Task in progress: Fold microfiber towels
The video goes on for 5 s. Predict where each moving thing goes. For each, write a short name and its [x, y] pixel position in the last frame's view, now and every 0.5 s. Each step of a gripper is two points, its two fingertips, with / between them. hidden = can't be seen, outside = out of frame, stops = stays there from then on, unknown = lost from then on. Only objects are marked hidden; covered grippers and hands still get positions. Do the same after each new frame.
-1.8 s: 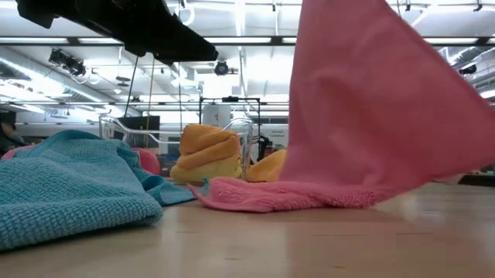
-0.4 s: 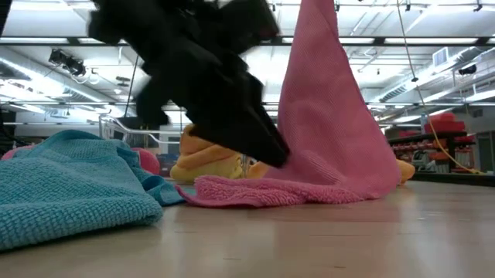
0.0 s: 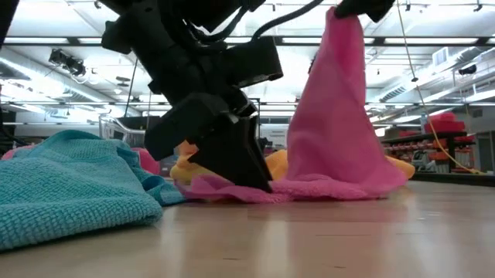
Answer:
pink microfiber towel: [325, 147] [306, 158] [275, 174] [276, 174] [278, 174] [270, 156] [338, 83] hidden [356, 124] [339, 136] [347, 121]
robot's left gripper: [269, 189]/[267, 197] [187, 161]/[184, 163] [160, 149]/[151, 156] [254, 124]/[241, 137] [254, 191]/[243, 207] [249, 128]/[249, 129] outside outside outside outside outside
robot's right gripper: [338, 18]/[337, 18] [389, 47]/[389, 48] [397, 128]/[396, 128] [376, 106]/[376, 106] [373, 105]/[373, 105] [387, 104]/[387, 104] outside outside outside [424, 7]/[423, 7] outside

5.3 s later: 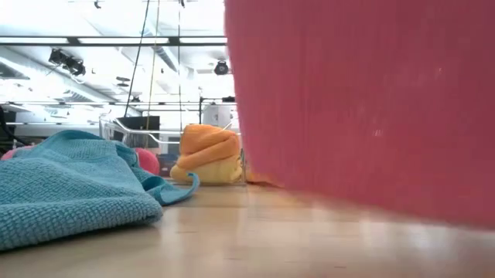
pink microfiber towel: [375, 89] [352, 85] [309, 81] [325, 127] [325, 208] [325, 208] [323, 209] [317, 209] [310, 210] [305, 211] [302, 212]
robot's left gripper: outside outside outside [228, 2]/outside [233, 88]/[225, 84] [270, 111]/[262, 111] [157, 114]/[143, 114] [154, 114]/[142, 114] [153, 114]/[144, 114] [150, 115]/[145, 115] [158, 116]/[154, 116]
robot's right gripper: outside outside [391, 14]/[390, 14] outside outside [404, 85]/[382, 91] [317, 182]/[303, 176] [303, 188]/[298, 184] [306, 190]/[301, 187] [318, 195]/[303, 182] [299, 190]/[286, 175]

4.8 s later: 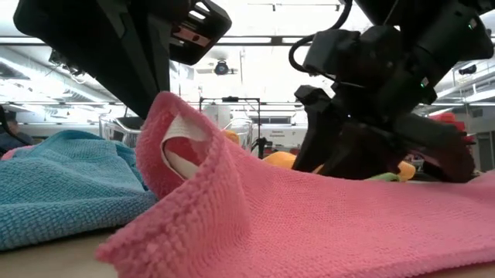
pink microfiber towel: [302, 212] [302, 212] [302, 216] [300, 218] [295, 220] [294, 220] [294, 220] [294, 220] [364, 212] [389, 202] [411, 194]
robot's right gripper: [308, 196]/[293, 180] [295, 190]/[282, 173] [308, 184]/[295, 169] [302, 199]/[285, 181] [291, 190]/[283, 179] [288, 193]/[281, 185] [278, 168]/[275, 164] [278, 165]/[278, 165] [311, 125]/[311, 125] [341, 149]/[341, 149] [350, 168]/[349, 167]

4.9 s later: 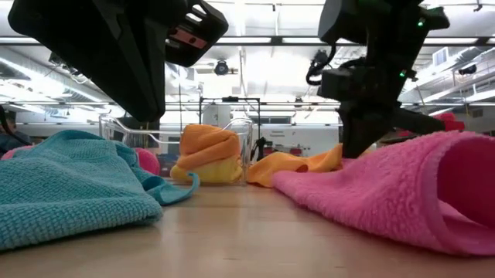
pink microfiber towel: [410, 193] [414, 197] [414, 197] [414, 197] [401, 201] [398, 202] [398, 202] [398, 203] [395, 206] stops
robot's right gripper: [348, 163]/[347, 162] [359, 178]/[353, 174] [379, 140]/[360, 138] outside/[492, 132] [490, 212]/[416, 194] [481, 230]/[405, 207] [443, 213]/[427, 208] [482, 225]/[411, 208] [460, 247]/[410, 235] [463, 230]/[418, 223] [445, 223]/[391, 221]

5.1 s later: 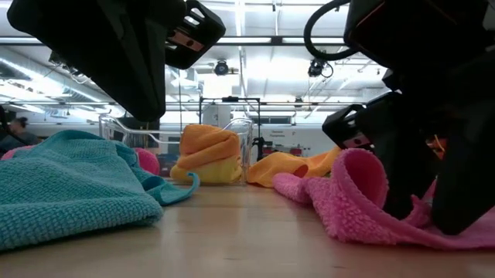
pink microfiber towel: [394, 205] [391, 205] [391, 205] [391, 201] [394, 192] [429, 170] [423, 185] [418, 191] [415, 193] [414, 195] [402, 204]
robot's left gripper: [156, 118]/[151, 118] [156, 118]/[152, 118] [155, 119]/[151, 118] [157, 119]/[150, 118] [155, 121]/[147, 120] [155, 121]/[149, 120] [157, 121]/[151, 121] [204, 121]/[201, 121] [313, 111]/[310, 111] [360, 199]/[361, 202] [290, 218]/[288, 221]
robot's right gripper: [441, 222]/[389, 221] [419, 211]/[379, 217] [404, 217]/[391, 219] [405, 222]/[404, 222] [426, 131]/[426, 131] outside outside outside outside outside [410, 172]/[391, 158]

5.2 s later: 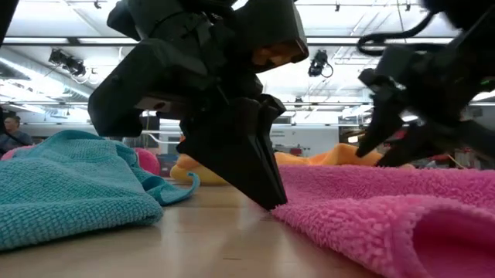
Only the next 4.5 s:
pink microfiber towel: [394, 210] [394, 210] [394, 210] [394, 210] [394, 210] [392, 212] [387, 215] [367, 220] stops
robot's left gripper: [273, 216]/[271, 218] [271, 217]/[268, 219] [274, 215]/[272, 217] [274, 215]/[272, 217] [274, 215]/[272, 217] [275, 215]/[272, 217] [274, 216]/[270, 219] [256, 195]/[238, 202] [280, 166]/[265, 174] [268, 171]/[256, 179]
robot's right gripper: [375, 172]/[359, 156] [356, 180]/[342, 166] [348, 182]/[335, 168] [346, 183]/[342, 179] [339, 176]/[339, 175] [325, 160]/[325, 160] [333, 178]/[327, 173] [355, 130]/[341, 124] outside/[430, 69] outside

